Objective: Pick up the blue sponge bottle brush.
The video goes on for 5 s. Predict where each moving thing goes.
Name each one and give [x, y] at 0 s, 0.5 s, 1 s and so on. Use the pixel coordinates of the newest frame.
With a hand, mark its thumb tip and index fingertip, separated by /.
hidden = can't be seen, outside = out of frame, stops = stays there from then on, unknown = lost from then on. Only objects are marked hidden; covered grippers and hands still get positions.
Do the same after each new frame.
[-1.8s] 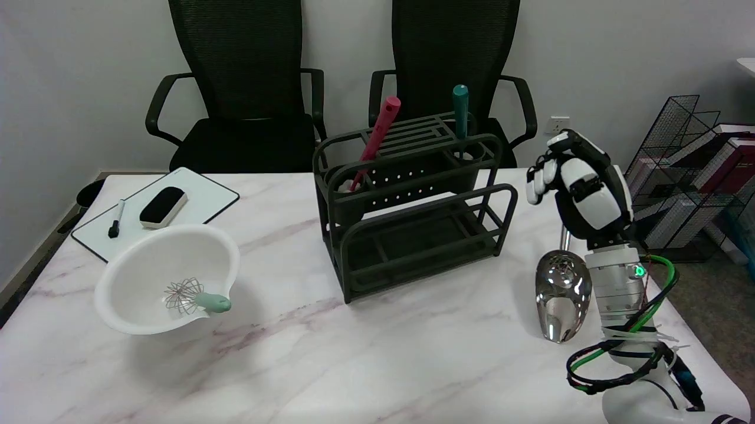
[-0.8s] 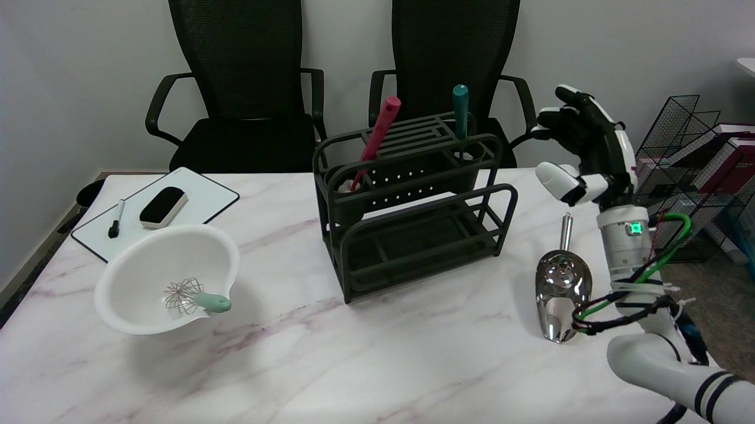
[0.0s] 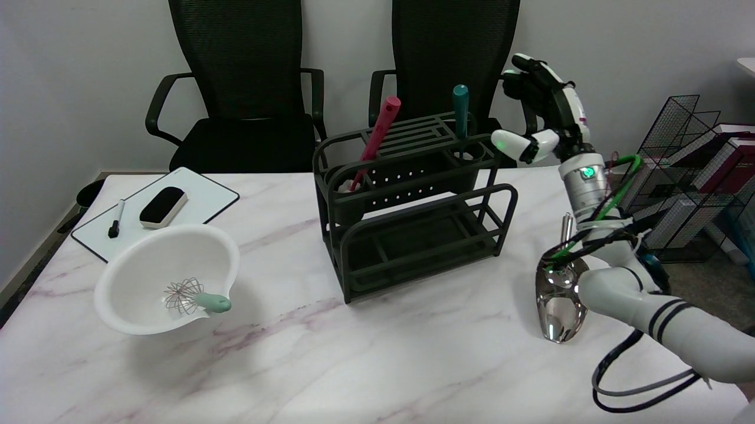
five-fingered robot hand: [494, 135]/[513, 58] [458, 124]/[475, 51] [446, 121]/[459, 62] [434, 117]/[442, 74] [422, 114]/[425, 86] [421, 106]/[422, 84] [419, 97]/[419, 79] [422, 89]/[422, 78] [425, 82]/[425, 77] [429, 80]/[430, 84] [435, 76]/[441, 93]

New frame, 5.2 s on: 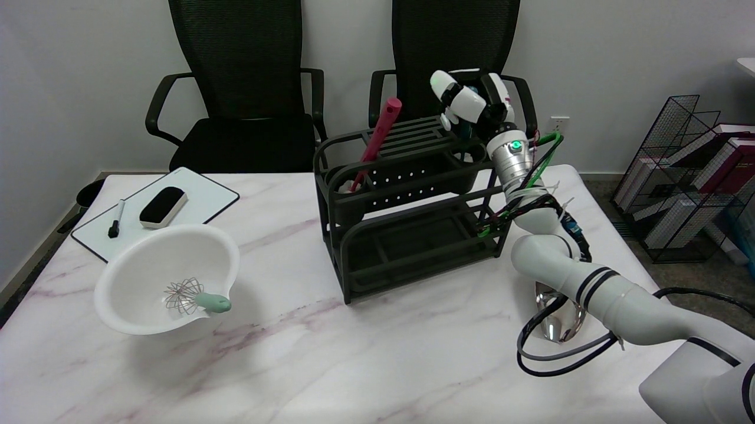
blue sponge bottle brush: [462, 145] [462, 141] [462, 137] [468, 137] [473, 137] [477, 138] [474, 135] [470, 131] [471, 123] [476, 111] [483, 94]
five-fingered robot hand: [436, 75]/[444, 94] [445, 66]/[449, 98] [448, 58]/[452, 93] [466, 52]/[466, 86] [477, 51]/[476, 84] [487, 50]/[485, 83] [482, 46]/[481, 79] [472, 41]/[473, 76] [471, 34]/[472, 69] [476, 21]/[477, 57] [485, 5]/[486, 35]

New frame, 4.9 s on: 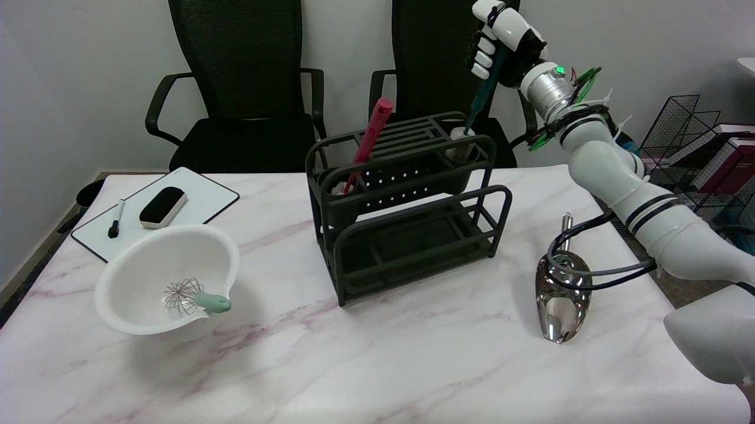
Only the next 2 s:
blue sponge bottle brush: [479, 99] [498, 73] [535, 67] [566, 96] [593, 133]
five-fingered robot hand: [479, 6]/[481, 41] [508, 1]/[507, 9] [556, 0]/[553, 1] [591, 16]/[589, 31] [623, 37]/[622, 68]

